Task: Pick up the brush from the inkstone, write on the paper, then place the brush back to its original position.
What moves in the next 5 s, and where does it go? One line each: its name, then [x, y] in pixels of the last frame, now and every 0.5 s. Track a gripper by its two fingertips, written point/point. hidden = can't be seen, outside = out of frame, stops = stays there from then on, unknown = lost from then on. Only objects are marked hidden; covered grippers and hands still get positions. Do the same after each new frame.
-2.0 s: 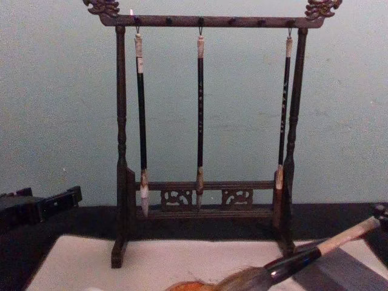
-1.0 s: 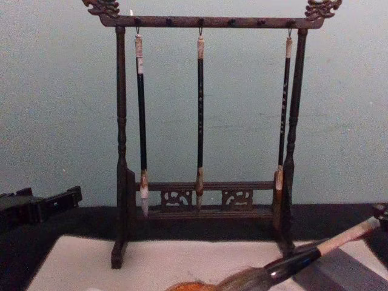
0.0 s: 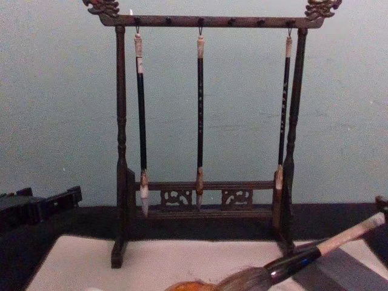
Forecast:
large calligraphy brush with wooden handle: [296, 262] [296, 262] [296, 262] [296, 262] [296, 262] [296, 262] [296, 262] [295, 261] [294, 260] [293, 242] [281, 219]
right gripper: [379, 202]/[387, 218] outside outside outside [372, 188]/[387, 227] [364, 189]/[387, 229] [362, 192]/[387, 228] [367, 202]/[383, 222] [368, 204]/[379, 217] [366, 181]/[376, 194] [342, 139]/[351, 150]

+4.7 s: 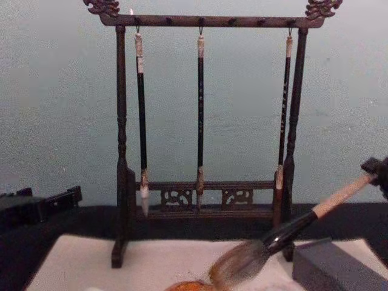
large calligraphy brush with wooden handle: [293, 230] [273, 212] [251, 201] [227, 229] [229, 256] [256, 247] [241, 240] [204, 242] [225, 253] [250, 257] [243, 236]
right gripper: [366, 166]/[375, 179] [326, 121]/[334, 130] [284, 89]/[289, 93] [247, 115]/[246, 118] [246, 143]/[245, 146] [272, 137]/[274, 140] [259, 128]/[261, 131] [227, 126]/[225, 129] [243, 142]/[241, 145] [266, 152]/[264, 155] [263, 126]/[262, 129]

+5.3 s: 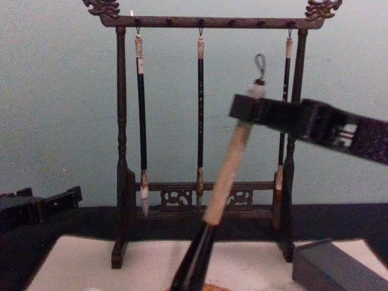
large calligraphy brush with wooden handle: [212, 222] [199, 267] [218, 247] [237, 227] [256, 207] [276, 179] [289, 188] [296, 224] [300, 250] [299, 258] [294, 251]
right gripper: [238, 105]/[236, 109] [218, 151]/[216, 154] [243, 133]/[244, 136] [268, 115]/[272, 119] [293, 96]/[300, 101] [338, 82]/[350, 93] [367, 115]/[378, 129] [374, 169]/[385, 182] [374, 194]/[385, 207] [370, 202]/[382, 215] [366, 199]/[377, 212]

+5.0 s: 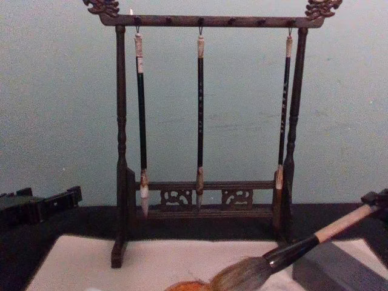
large calligraphy brush with wooden handle: [294, 251] [293, 257] stops
right gripper: [366, 199]/[377, 212] [366, 207]/[376, 219] [365, 207]/[377, 221] [362, 203]/[384, 227] [360, 193]/[387, 231] [364, 189]/[387, 219] [387, 181]/[387, 198] [348, 179]/[387, 171] [325, 177]/[375, 165] stops

